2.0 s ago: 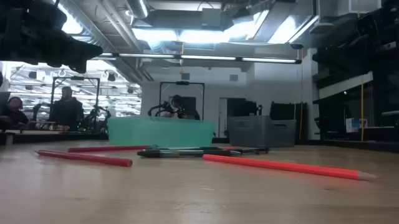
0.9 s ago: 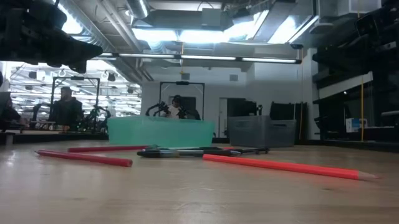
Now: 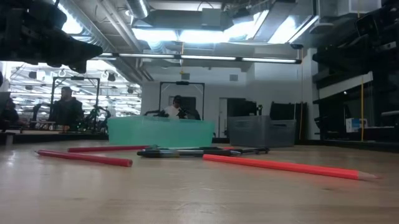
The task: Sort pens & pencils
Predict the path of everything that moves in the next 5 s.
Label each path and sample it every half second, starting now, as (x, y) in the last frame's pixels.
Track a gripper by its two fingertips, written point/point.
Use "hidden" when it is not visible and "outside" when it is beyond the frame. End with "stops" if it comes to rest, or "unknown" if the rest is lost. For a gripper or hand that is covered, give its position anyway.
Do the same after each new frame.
robot's left gripper: (101, 52)/(101, 52) (101, 52)/(101, 52) (101, 52)/(101, 52) (104, 53)/(104, 53) (104, 51)/(104, 51) (104, 52)/(104, 52) (104, 53)/(104, 53) (110, 48)/(109, 48) (127, 57)/(127, 57) (142, 67)/(142, 67) (144, 80)/(144, 80)
robot's right gripper: (318, 56)/(314, 58) (317, 55)/(314, 57) (317, 55)/(314, 57) (318, 56)/(314, 58) (318, 55)/(314, 58) (318, 56)/(314, 58) (314, 65)/(310, 67) (305, 55)/(302, 57) (270, 49)/(268, 51) (238, 67)/(236, 68) (225, 86)/(223, 87)

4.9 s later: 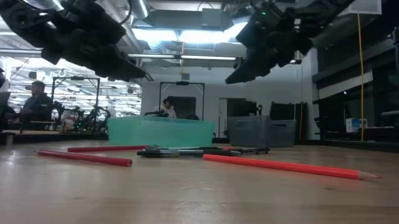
black pen: (246, 151) (246, 151) (246, 151) (246, 151) (246, 151) (246, 151) (249, 151) (255, 152) (257, 152) (252, 133) (248, 110)
robot's left gripper: (144, 75)/(144, 75) (147, 84)/(147, 84) (150, 85)/(147, 85) (155, 94)/(151, 95) (159, 100)/(154, 101) stops
robot's right gripper: (228, 81)/(226, 83) (225, 98)/(223, 99) (235, 105)/(229, 106) (243, 120)/(236, 119) (253, 128)/(242, 125) (250, 154)/(239, 148) (253, 162)/(243, 158) (259, 164)/(252, 163) (251, 160)/(250, 160) (252, 150)/(251, 150) (237, 93)/(236, 94)

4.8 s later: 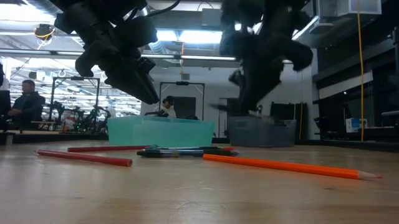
black pen: (247, 114) (248, 103) (250, 91) (254, 83) (263, 86) (263, 90) (262, 98) (266, 108) (269, 118) (266, 123) (264, 126)
robot's left gripper: (157, 102)/(153, 102) (154, 105)/(149, 107) (162, 100)/(157, 101) (163, 99)/(158, 100) (162, 99)/(158, 100) (162, 99)/(158, 100) (163, 99)/(159, 101) (165, 97)/(161, 99) (173, 89)/(169, 90) stops
robot's right gripper: (241, 114)/(240, 114) (239, 78)/(239, 78) (245, 72)/(244, 73) (248, 79)/(249, 79) (259, 81)/(260, 81) (260, 89)/(260, 88) (261, 96)/(261, 95) (273, 102)/(272, 102) (265, 118)/(264, 118) (262, 128)/(261, 127) (259, 128)/(258, 127)

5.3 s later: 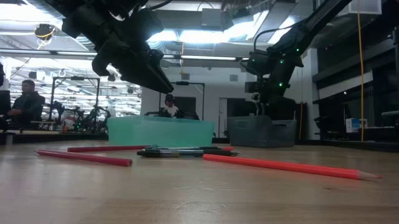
robot's left gripper: (172, 90)/(168, 92) (168, 95)/(164, 97) (151, 75)/(148, 75) (124, 54)/(121, 53) (123, 51)/(120, 50) (121, 54)/(119, 52) (121, 55)/(118, 53) (121, 55)/(118, 54) (121, 56)/(118, 55) stops
robot's right gripper: (260, 128)/(258, 127) (257, 117)/(256, 116) (250, 96)/(249, 96) (234, 75)/(232, 77) (223, 97)/(220, 98) (201, 117)/(199, 117) (192, 134)/(190, 133) (188, 147)/(185, 144) (184, 164)/(182, 162) (196, 170)/(195, 169) (194, 167)/(194, 167)

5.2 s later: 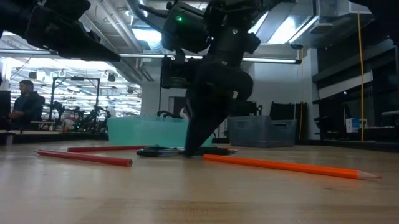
black pen with clear barrel: (187, 152) (186, 120) (190, 96) (206, 79) (224, 64) (235, 68) (247, 71) (255, 76) (261, 82) (266, 91) (266, 102)
robot's left gripper: (120, 58)/(117, 57) (119, 61)/(116, 60) (119, 61)/(116, 59) (119, 60)/(115, 59) (119, 59)/(116, 58) (120, 57)/(117, 55) (122, 52)/(119, 51) stops
robot's right gripper: (192, 156)/(191, 156) (187, 133)/(187, 134) (189, 90)/(188, 91) (204, 80)/(203, 81) (222, 61)/(221, 63) (233, 67)/(233, 68) (243, 69)/(243, 70) (255, 77)/(256, 77) (264, 82)/(266, 82) (263, 89)/(264, 90) (262, 98)/(263, 98)

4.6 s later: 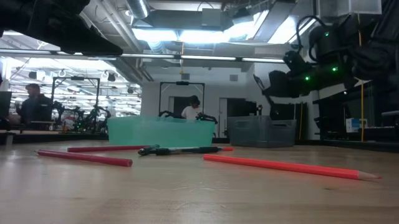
black pen with clear barrel: (266, 95) (266, 104) (269, 91) (270, 113) (271, 122) hidden hidden hidden hidden hidden hidden
robot's right gripper: (262, 93)/(263, 93) (262, 102)/(263, 102) (268, 92)/(268, 92) (273, 106)/(273, 106) (268, 125)/(268, 125) (263, 128)/(263, 128) (256, 125)/(256, 123) (248, 109)/(247, 110) (233, 100)/(230, 99) (218, 111)/(214, 111) (190, 124)/(185, 124)

